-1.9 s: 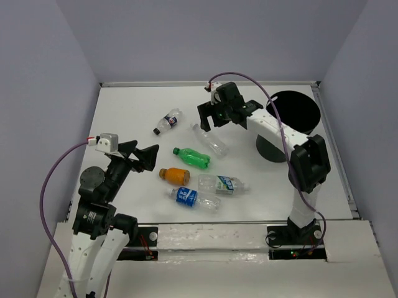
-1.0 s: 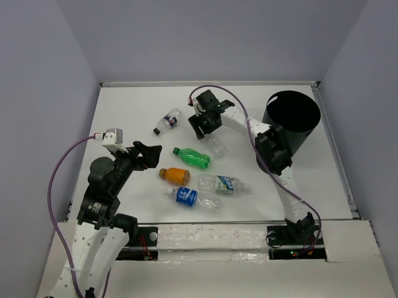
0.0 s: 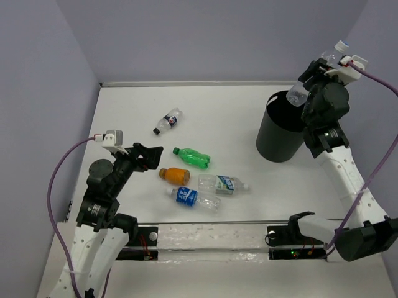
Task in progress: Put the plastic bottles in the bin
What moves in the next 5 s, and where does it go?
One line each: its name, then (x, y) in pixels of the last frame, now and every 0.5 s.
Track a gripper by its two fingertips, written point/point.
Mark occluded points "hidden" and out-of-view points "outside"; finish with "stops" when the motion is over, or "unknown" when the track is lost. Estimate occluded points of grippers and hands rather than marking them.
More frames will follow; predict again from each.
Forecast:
clear unlabeled bottle: (316, 74) (299, 107) (292, 124) stops
small black-capped bottle: (168, 122) (168, 122) (168, 122) (168, 121) (168, 115) (171, 108) (188, 122) (200, 139) (224, 131) (261, 120) (281, 119)
robot's left gripper: (143, 147)/(162, 147) (150, 143)/(169, 143) (156, 104)/(176, 105) (162, 114)/(179, 120) (161, 120)/(172, 124) (162, 107)/(175, 109) (189, 142)/(199, 145) (195, 143)/(205, 147) (177, 136)/(195, 142) (157, 144)/(178, 147) (143, 143)/(165, 141)
robot's right gripper: (313, 60)/(329, 68) (292, 84)/(315, 93) (251, 88)/(272, 88) (219, 126)/(235, 119) (217, 130)/(233, 123) (207, 134)/(222, 129) (194, 134)/(205, 129) (192, 132)/(200, 129) (229, 99)/(241, 99) (288, 84)/(309, 92) (208, 111)/(225, 101)

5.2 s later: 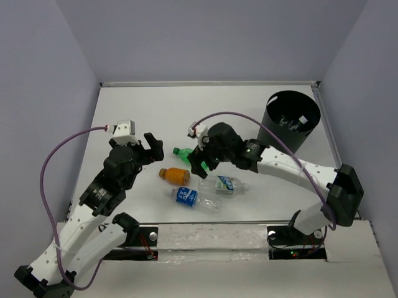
blue-label bottle: (194, 199) (194, 199) (191, 195) (212, 167) (301, 78) (299, 98) (288, 116) (288, 114) hidden hidden (288, 114)
clear bottle with green-and-white label: (223, 184) hidden hidden hidden (223, 184) (223, 184) (223, 184) (224, 182) (245, 146) (265, 111) (291, 85)
robot's left gripper: (138, 143)/(160, 141) (124, 144)/(146, 138) (125, 144)/(147, 138) (126, 144)/(148, 139) (127, 144)/(149, 139) stops
robot's right gripper: (191, 169)/(202, 154) (186, 209)/(193, 191) (182, 210)/(188, 196) (179, 173)/(187, 161) (304, 67)/(319, 73) (299, 88)/(321, 98) (269, 87)/(290, 90) (210, 178)/(223, 163) (206, 198)/(215, 181) (207, 165)/(215, 154) (297, 63)/(313, 68)

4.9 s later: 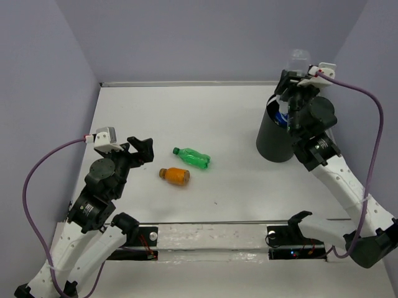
clear bottle with green-and-white label: (292, 81) (287, 95) (283, 108) (280, 117) (280, 117) (280, 117) hidden hidden hidden (279, 115) (279, 115)
green bottle: (192, 158) (192, 158) (192, 158) (192, 158) (192, 158) (194, 154) (238, 99) (264, 108) (291, 117) (303, 122) (303, 122)
robot's left gripper: (129, 142)/(151, 138) (129, 142)/(151, 138) (129, 142)/(151, 138) (127, 142)/(149, 138) (127, 142)/(149, 137) (127, 142)/(149, 137) (129, 141)/(151, 138) (132, 141)/(153, 138) (131, 140)/(152, 137) (114, 140)/(135, 134) (109, 141)/(131, 134)
robot's right gripper: (282, 70)/(298, 72) (288, 83)/(304, 89) (285, 70)/(306, 75) (189, 147)/(202, 134) (183, 156)/(194, 143) (184, 154)/(191, 146) (240, 84)/(255, 81) (307, 87)/(321, 93) (290, 77)/(313, 85) (173, 170)/(182, 152) (172, 183)/(177, 168)

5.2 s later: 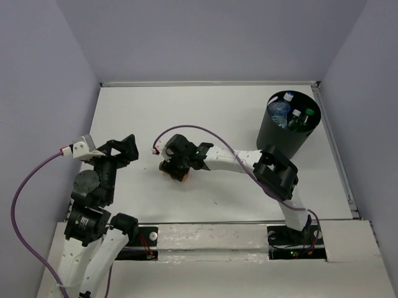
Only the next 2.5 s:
orange bottle: (175, 171) (242, 130) (302, 100) (295, 119) stops
robot's left gripper: (110, 141)/(132, 134) (112, 141)/(133, 135) (112, 141)/(134, 135) (112, 141)/(133, 135) (114, 141)/(135, 135) (128, 134)/(149, 134)
robot's right gripper: (172, 177)/(178, 166) (277, 75)/(295, 78) (295, 99)/(311, 105) (300, 95)/(322, 106) (265, 99)/(282, 95) (249, 144)/(250, 125)

